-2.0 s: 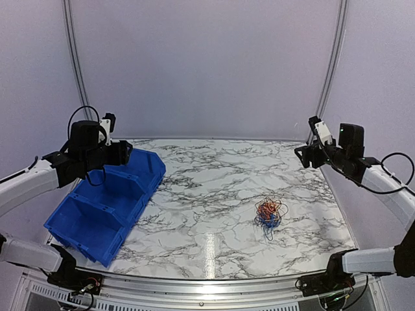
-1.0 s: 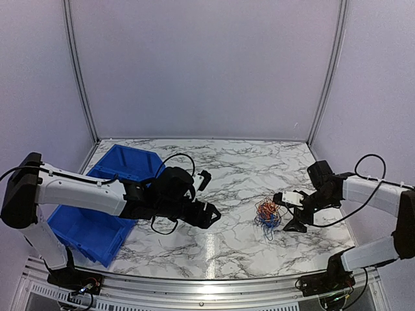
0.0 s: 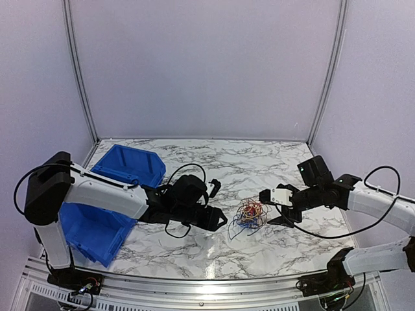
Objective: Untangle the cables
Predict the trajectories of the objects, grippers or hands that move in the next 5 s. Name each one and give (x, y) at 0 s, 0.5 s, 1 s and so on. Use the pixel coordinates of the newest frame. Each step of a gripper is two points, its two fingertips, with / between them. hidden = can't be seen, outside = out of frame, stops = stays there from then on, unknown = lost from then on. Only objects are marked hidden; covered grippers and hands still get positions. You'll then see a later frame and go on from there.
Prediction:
tangled multicolored cable bundle: (251, 214) (251, 214) (250, 216) (247, 219) (246, 218) (250, 211) (253, 212) (254, 210) (261, 208) (267, 207) (268, 205)
thin blue cable: (243, 224) (243, 224) (240, 224) (236, 224) (225, 217) (201, 193) (184, 191) (184, 194) (145, 164) (115, 136) (154, 139)
thin blue cable: (248, 222) (248, 222) (247, 222) (244, 224) (242, 223) (243, 214) (245, 212) (247, 210) (253, 210) (259, 209) (260, 207)
robot's left gripper: (214, 218)/(226, 222) (224, 226)/(231, 228) (224, 225)/(224, 225) (217, 220)/(218, 220) (200, 206)/(200, 206) (167, 176)/(168, 176) (160, 171)/(160, 171) (166, 187)/(166, 187) (160, 184)/(160, 184) (76, 96)/(76, 96) (141, 112)/(142, 112)
robot's right gripper: (268, 222)/(269, 200) (263, 221)/(264, 203) (248, 220)/(248, 201) (241, 225)/(241, 213) (239, 222)/(239, 217) (246, 214)/(246, 211) (249, 217)/(250, 208) (234, 204)/(236, 187) (234, 209)/(234, 204) (247, 206)/(248, 201) (245, 174)/(249, 160)

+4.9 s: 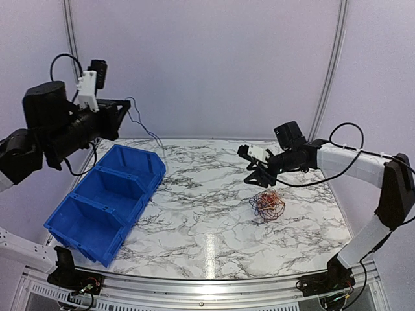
thin blue cable: (146, 129) (204, 193) (220, 191) (219, 190) (222, 181) (208, 169) (170, 142) (142, 134) (126, 136) (132, 153) (135, 161)
robot's left gripper: (128, 103)/(128, 103) (195, 164)/(196, 164) (206, 164)/(207, 164) (200, 165)/(203, 166) (209, 162)/(209, 162) (185, 153)/(185, 153) (164, 119)/(164, 119) (134, 107)/(134, 107) (113, 111)/(113, 111) (120, 138)/(120, 138) (114, 154)/(114, 155)
robot's right gripper: (245, 182)/(248, 169) (235, 159)/(237, 143) (208, 172)/(208, 161) (206, 164)/(206, 163) (218, 148)/(218, 147) (235, 139)/(237, 133) (254, 174)/(257, 167) (269, 177)/(273, 171) (270, 177)/(273, 170) (268, 181)/(272, 175) (268, 184)/(271, 177)

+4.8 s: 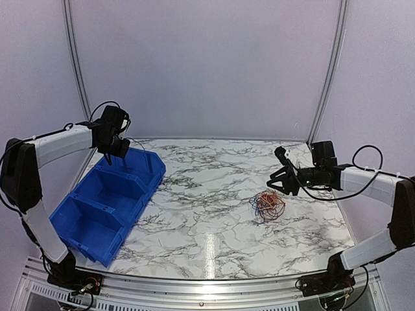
thin blue cable: (136, 160) (135, 164) (135, 167) stops
robot's left gripper: (118, 149)/(118, 149) (119, 156)/(119, 156) (113, 156)/(123, 160) (132, 133)/(145, 137) (215, 194)/(226, 199) (246, 199)/(255, 202) (250, 201)/(252, 202) (245, 198)/(254, 200) (253, 191)/(259, 193) (248, 201)/(252, 203) (241, 201)/(247, 204)
robot's right gripper: (268, 183)/(271, 177) (267, 184)/(270, 177) (267, 184)/(270, 178) (268, 185)/(271, 178) (270, 186)/(274, 179) (269, 196)/(272, 189) (265, 203)/(268, 196) (266, 199)/(266, 198) (265, 197)/(265, 197) (264, 200)/(267, 194) (260, 210)/(262, 202)

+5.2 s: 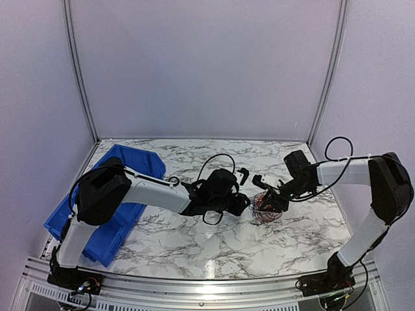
tangled multicolored cable bundle: (267, 207) (267, 207) (266, 208) (261, 211) (254, 213) stops
thin blue cable: (258, 207) (258, 207) (258, 207) (253, 210) (246, 213) (246, 213) (246, 213) (246, 213) (246, 213) (244, 214) (237, 194)
robot's left gripper: (244, 201)/(249, 203) (247, 204)/(247, 204) (228, 186)/(234, 188) (232, 205)/(241, 208) (227, 206)/(235, 208) (223, 212)/(232, 217) (221, 208)/(232, 216) (230, 206)/(237, 212) (230, 209)/(233, 212) (222, 211)/(222, 211) (203, 155)/(203, 155)
robot's right gripper: (260, 210)/(262, 202) (260, 209)/(263, 202) (261, 209)/(263, 204) (251, 213)/(252, 208) (247, 210)/(249, 202) (250, 211)/(251, 203) (250, 212)/(251, 204) (249, 213)/(251, 204) (249, 214)/(251, 206) (250, 216)/(252, 209) (251, 215)/(252, 210)

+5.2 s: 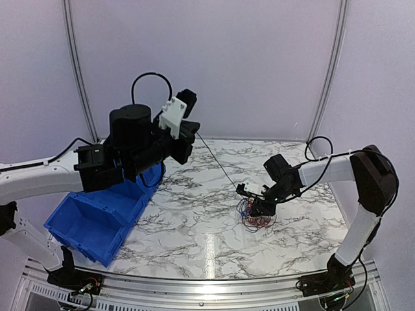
thin blue cable: (235, 187) (193, 152) (133, 141) (154, 153) (176, 188) (192, 215) (193, 218) (193, 218) (194, 218) (176, 179) (150, 146)
robot's left gripper: (197, 126)/(197, 126) (156, 62)/(157, 62) (117, 39)/(117, 39) (134, 67)/(134, 67) (160, 133)/(160, 133) (183, 196)/(195, 205) (186, 213)/(197, 218) (197, 207)/(204, 209) (199, 208)/(199, 208) (192, 172)/(193, 172) (141, 119)/(141, 119)
robot's right gripper: (251, 214)/(252, 210) (250, 214)/(252, 208) (251, 214)/(253, 207) (252, 214)/(255, 205) (259, 195)/(263, 185) (259, 197)/(262, 187) (259, 200)/(262, 191) stops

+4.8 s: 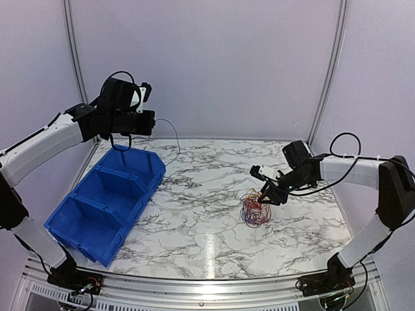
tangled multicolored cable bundle: (255, 209) (255, 209) (255, 209) (255, 209) (255, 209) (255, 209) (255, 209) (247, 214) (242, 218) stops
thin blue cable: (160, 146) (137, 150) (137, 162) (135, 167) stops
robot's left gripper: (153, 123)/(153, 123) (128, 137)/(129, 137) (140, 149)/(140, 149) (128, 161)/(128, 161) (125, 149)/(132, 152) (136, 119)/(161, 127) (148, 133)/(173, 140) (213, 191)/(224, 200) (205, 220)/(213, 227) (225, 211)/(231, 218) (230, 213)/(232, 215)
robot's right gripper: (259, 201)/(262, 192) (259, 203)/(261, 194) (259, 204)/(261, 195) (258, 206)/(261, 196) (258, 206)/(261, 196) (258, 205)/(261, 196) (264, 199)/(268, 190) (256, 216)/(259, 208) (249, 223)/(250, 214) (249, 218)/(249, 208) (246, 222)/(246, 212)

